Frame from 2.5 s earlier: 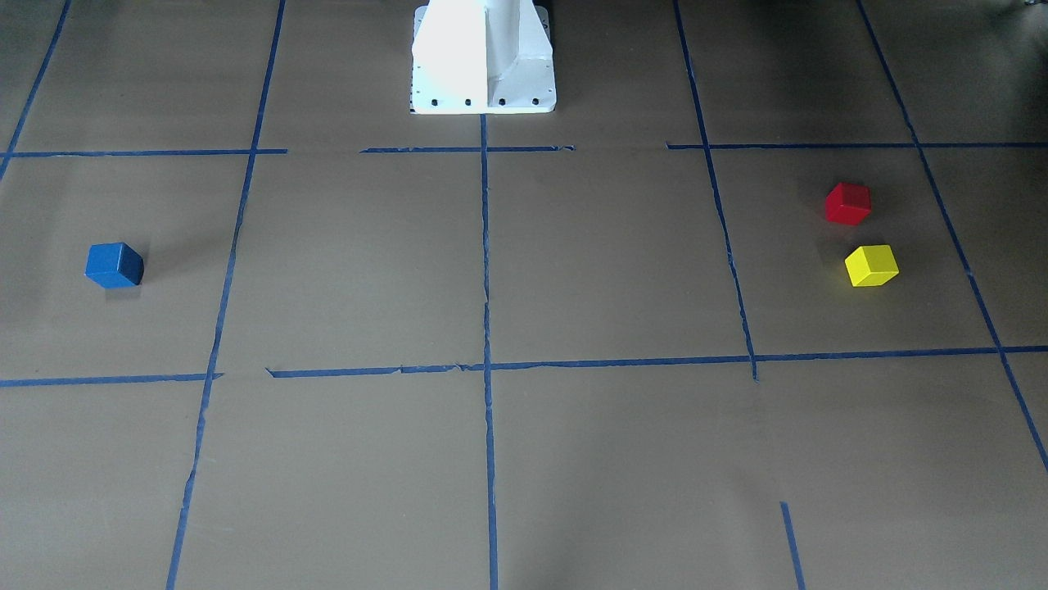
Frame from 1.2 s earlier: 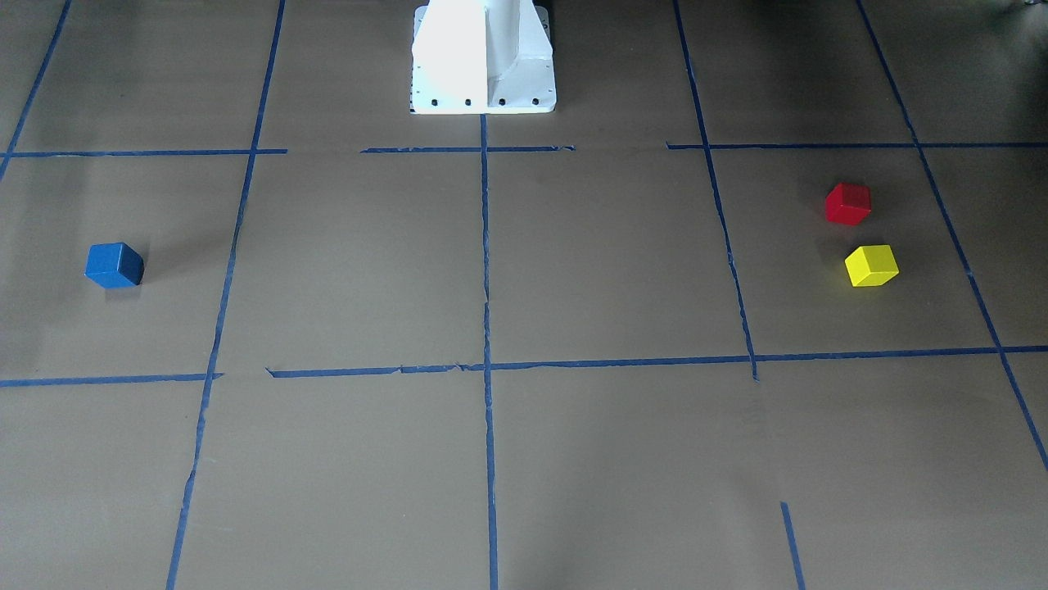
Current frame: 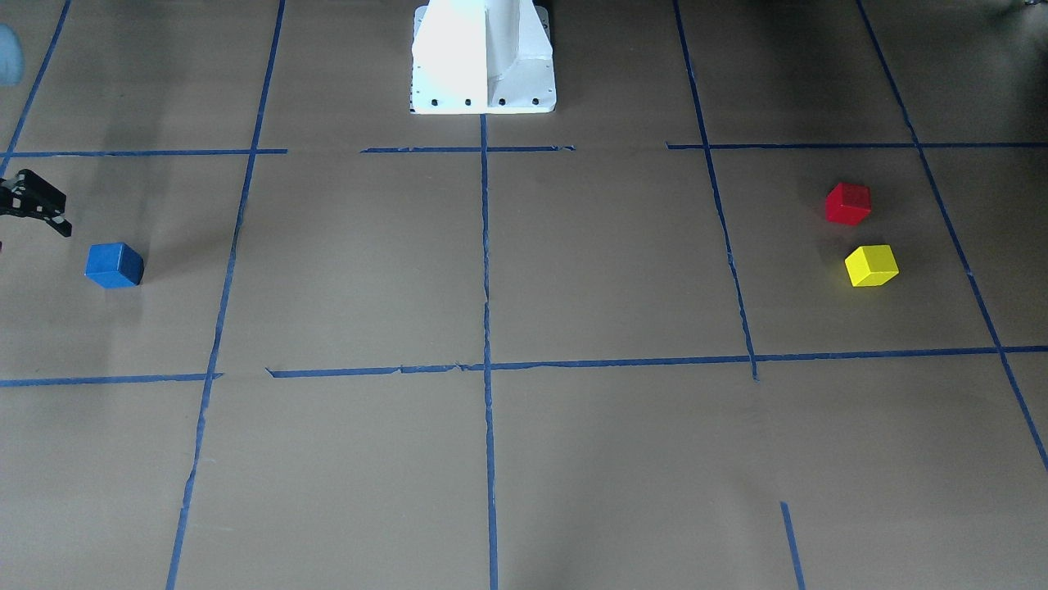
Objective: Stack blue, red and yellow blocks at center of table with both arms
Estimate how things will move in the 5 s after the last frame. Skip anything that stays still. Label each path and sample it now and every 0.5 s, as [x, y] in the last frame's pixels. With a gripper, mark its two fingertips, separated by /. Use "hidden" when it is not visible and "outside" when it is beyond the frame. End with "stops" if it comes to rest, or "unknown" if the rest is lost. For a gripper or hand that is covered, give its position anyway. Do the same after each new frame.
blue block: [115, 265] [115, 265] [115, 265] [115, 265] [118, 266] [126, 267] [312, 282] [472, 284] [478, 280] [484, 277] [486, 276]
robot's right gripper: [73, 236]/[10, 252] [118, 252]/[57, 263] [132, 264]/[73, 273] [146, 269]/[90, 277] [144, 272]/[110, 277] [198, 278]/[164, 286] [362, 285]/[328, 291] [489, 292]/[455, 294] [505, 286]/[472, 286] [508, 284]/[475, 283] [520, 282]/[468, 281]

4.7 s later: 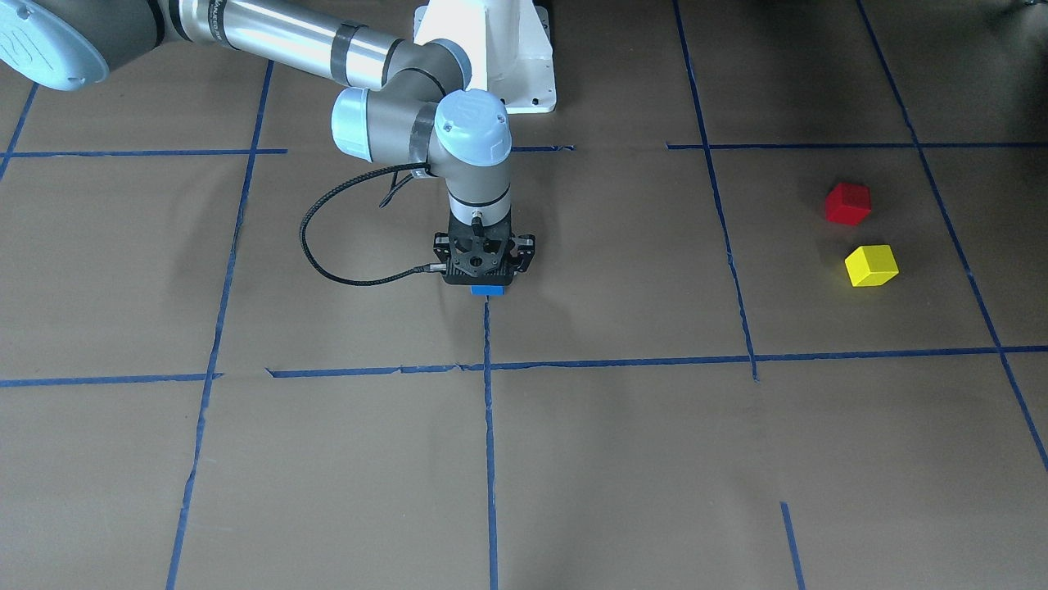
robot's left gripper: outside outside outside outside outside outside/[1025, 222] [990, 232]/[934, 219] [921, 210]/[866, 199] [892, 203]/[840, 192] [885, 206]/[833, 195] [860, 214]/[830, 207]
robot's right gripper: [509, 285]/[474, 284] [525, 281]/[467, 281] [506, 297]/[443, 298] [379, 324]/[307, 331] [106, 315]/[22, 339] outside outside stops

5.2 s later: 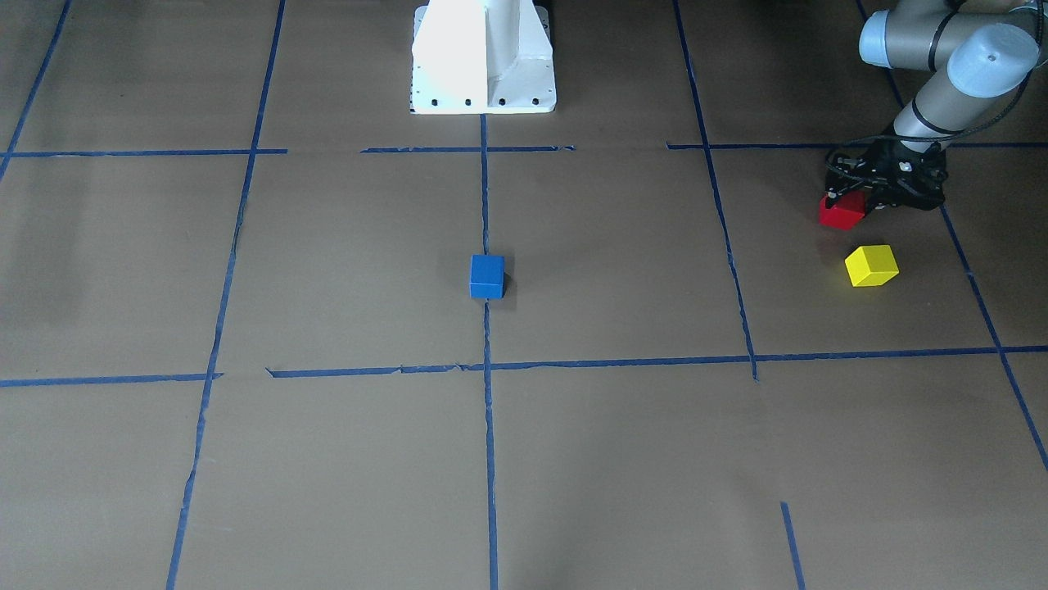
red block: [842, 208] [757, 198] [677, 198] [606, 215] [534, 233] [486, 247] [486, 252] stops
robot's left gripper: [853, 214]/[823, 207] [795, 207]/[763, 201] [656, 188]/[620, 185] [534, 209]/[498, 208] [502, 240]/[466, 240] [503, 251]/[467, 252] [504, 258]/[469, 259] [506, 261]/[471, 263] [502, 260]/[467, 262] [501, 262]/[466, 264] [509, 265]/[455, 266]

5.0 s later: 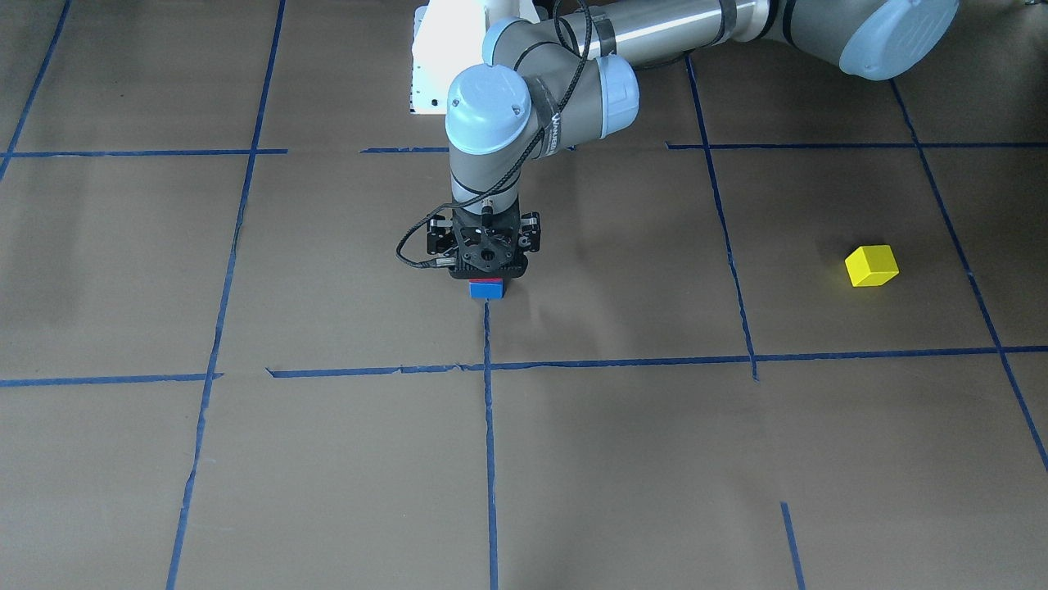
yellow block: [871, 265] [871, 265] [871, 265] [871, 265] [871, 265] [871, 265] [871, 265] [871, 265] [841, 262] [749, 252] [657, 243]
robot's left gripper: [509, 265]/[455, 266] [533, 261]/[471, 260] [683, 268]/[621, 258] [885, 258]/[823, 252] [948, 235]/[890, 236] [927, 252]/[875, 256] [905, 263]/[854, 266] [896, 263]/[846, 266] [876, 268]/[846, 269] [831, 263]/[797, 265] [673, 244]/[637, 240]

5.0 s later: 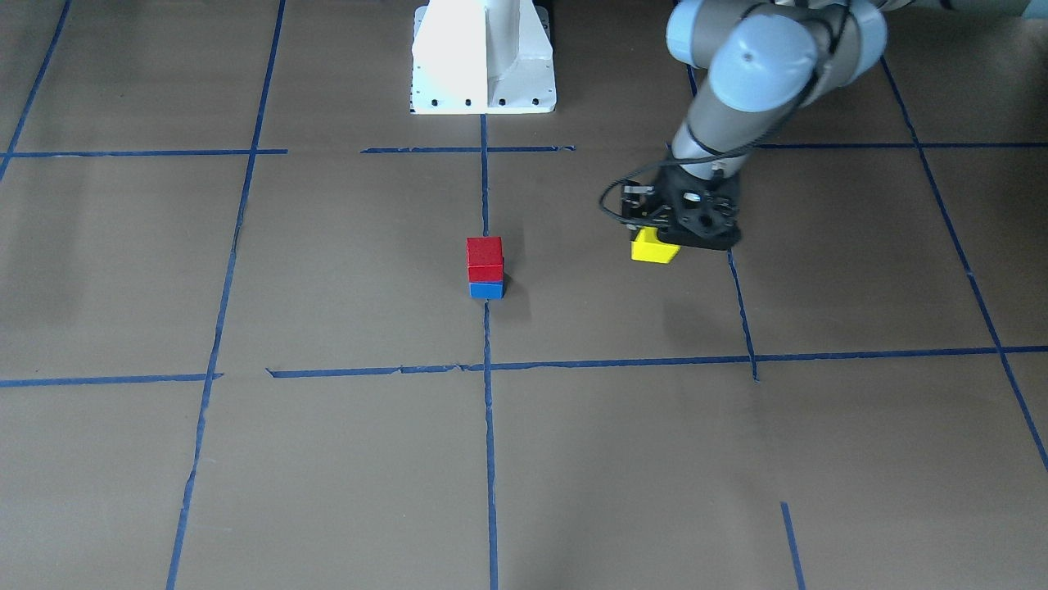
yellow block: [657, 243] [592, 241] [527, 240] [483, 240] stops
robot's left gripper: [673, 244]/[637, 240] [555, 241]/[518, 239] [507, 243]/[469, 243] [502, 246]/[465, 247] [502, 247]/[466, 248] [501, 247]/[460, 247] [511, 245]/[447, 245] [584, 244]/[516, 239] [765, 269]/[695, 255] [988, 262]/[915, 247] outside

